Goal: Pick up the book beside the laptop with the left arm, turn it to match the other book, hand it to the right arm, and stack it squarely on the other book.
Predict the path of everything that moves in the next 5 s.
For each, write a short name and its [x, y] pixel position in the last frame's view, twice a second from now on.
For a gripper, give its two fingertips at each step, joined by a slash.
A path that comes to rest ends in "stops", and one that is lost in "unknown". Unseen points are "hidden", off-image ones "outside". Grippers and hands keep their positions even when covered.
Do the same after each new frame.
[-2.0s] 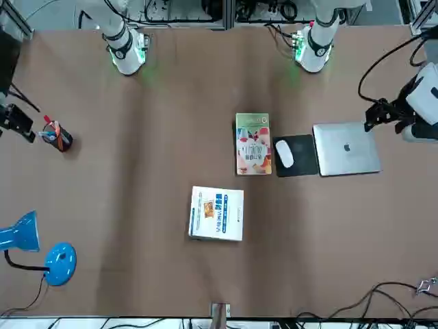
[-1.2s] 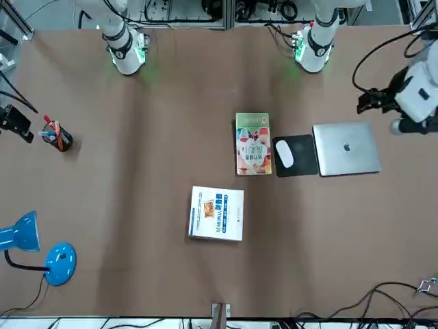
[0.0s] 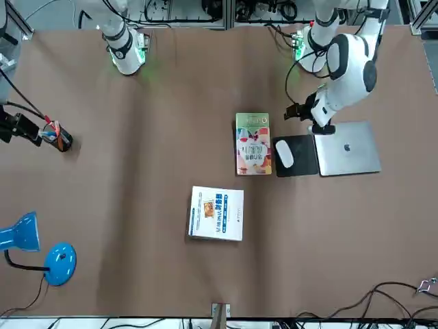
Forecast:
colorful book with green band: [253, 144] [253, 144] [253, 144] [253, 144] [253, 144] [253, 144] [253, 145] [252, 149] [253, 152] [255, 157] [257, 162]
left gripper: [39, 147]/[42, 140] [42, 149]/[45, 142] [45, 151]/[49, 145] [53, 158]/[57, 151] [58, 160]/[61, 153] stops
right gripper: [285, 120]/[285, 114] [276, 120]/[277, 114] [269, 120]/[270, 115] [264, 122]/[266, 117] [261, 124]/[262, 120] [258, 127]/[259, 123] [257, 128]/[258, 124] [257, 131]/[258, 128] [259, 134]/[261, 131] [264, 139]/[265, 136] [269, 145]/[270, 142]

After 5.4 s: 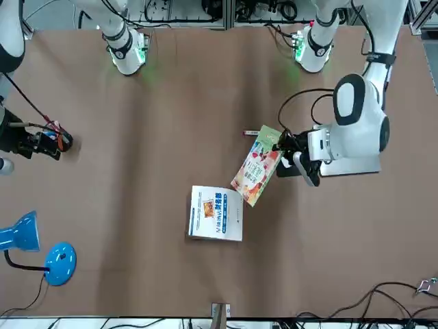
colorful book with green band: [259, 166] [258, 164] [258, 162] [242, 180] [229, 196] [227, 201] [226, 206] [225, 205] [220, 205] [217, 207] [218, 209]
left gripper: [58, 160]/[61, 154] [58, 160]/[61, 154] [58, 160]/[60, 154] [55, 161]/[58, 154] [53, 162]/[56, 155] [52, 164]/[55, 157] [51, 166]/[54, 159] [51, 166]/[53, 160] [51, 167]/[53, 160] stops
right gripper: [272, 149]/[274, 146] [274, 149]/[276, 146] [276, 149]/[278, 145] [259, 173]/[261, 169] [247, 188]/[249, 185] [245, 195]/[247, 192] [243, 202]/[245, 199] [243, 204]/[245, 201] [237, 205]/[240, 202] [236, 206]/[238, 202] [235, 207]/[237, 192]

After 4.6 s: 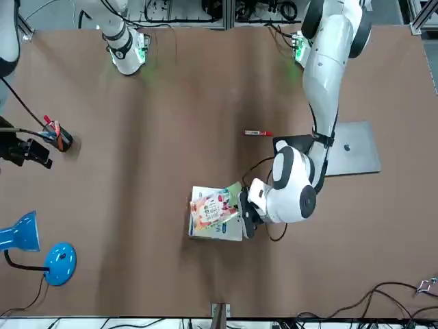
left gripper: [50, 169]/[53, 162] [48, 170]/[51, 163] [49, 171]/[51, 164] [64, 180]/[67, 174] [105, 189]/[109, 182] [162, 190]/[167, 182] [199, 189]/[204, 183] [221, 185]/[225, 181] [228, 184]/[232, 180] [231, 188]/[235, 184] [231, 195]/[235, 191]
right gripper: [235, 206]/[237, 202] [235, 208]/[237, 189] [237, 206]/[240, 187] [264, 181]/[266, 168] [301, 161]/[302, 148] [339, 150]/[340, 138] [357, 143]/[358, 133] [354, 133]/[354, 123] stops

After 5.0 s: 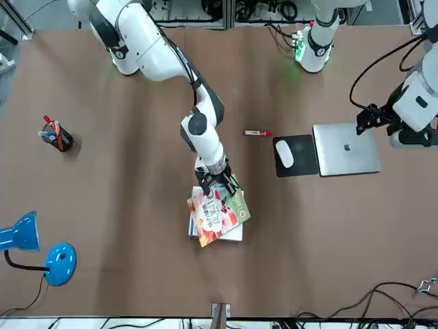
left gripper: [231, 195]/[235, 191] [231, 199]/[235, 196] [230, 204]/[235, 200] [229, 210]/[233, 207] [228, 214]/[233, 211] [218, 222]/[223, 220] [209, 228]/[213, 226] [200, 232]/[205, 229] [192, 235]/[197, 232] [195, 231]/[200, 229] [196, 227]/[201, 225]
right gripper: [357, 135]/[357, 125] [362, 137]/[362, 126] [361, 138]/[361, 128] [360, 138]/[360, 127] [359, 138]/[359, 127] [361, 139]/[361, 129] [361, 141]/[361, 130] [360, 142]/[360, 132] [359, 143]/[359, 133] stops

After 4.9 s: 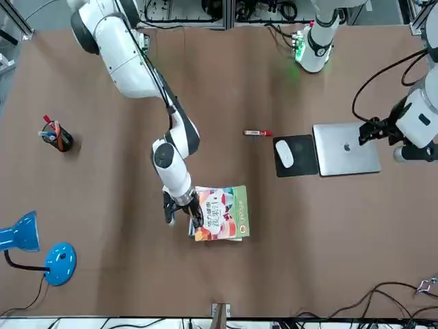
left gripper: [197, 228]/[202, 225] [194, 226]/[199, 224] [192, 225]/[197, 223] [191, 226]/[196, 224] [191, 227]/[197, 224] [192, 228]/[197, 225] [198, 225]/[204, 223] [210, 220]/[215, 218] [222, 220]/[227, 218] [227, 227]/[232, 225] [232, 220]/[238, 219]
right gripper: [360, 145]/[360, 135] [359, 146]/[359, 136] [359, 147]/[359, 137] [359, 148]/[359, 137] [359, 148]/[359, 138] [360, 149]/[360, 139] [360, 151]/[360, 141] [359, 153]/[359, 143] [361, 156]/[361, 146] [364, 160]/[364, 150] [366, 160]/[366, 150]

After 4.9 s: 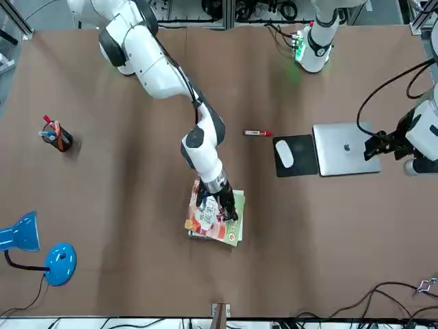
left gripper: [232, 221]/[237, 219] [234, 217]/[239, 216] [236, 215]/[241, 212] [236, 215]/[241, 212] [237, 213]/[241, 211] [237, 212]/[242, 210] [237, 210]/[242, 209] [238, 209]/[243, 208] [219, 223]/[224, 222] [176, 232]/[182, 228] [129, 238]/[135, 231]

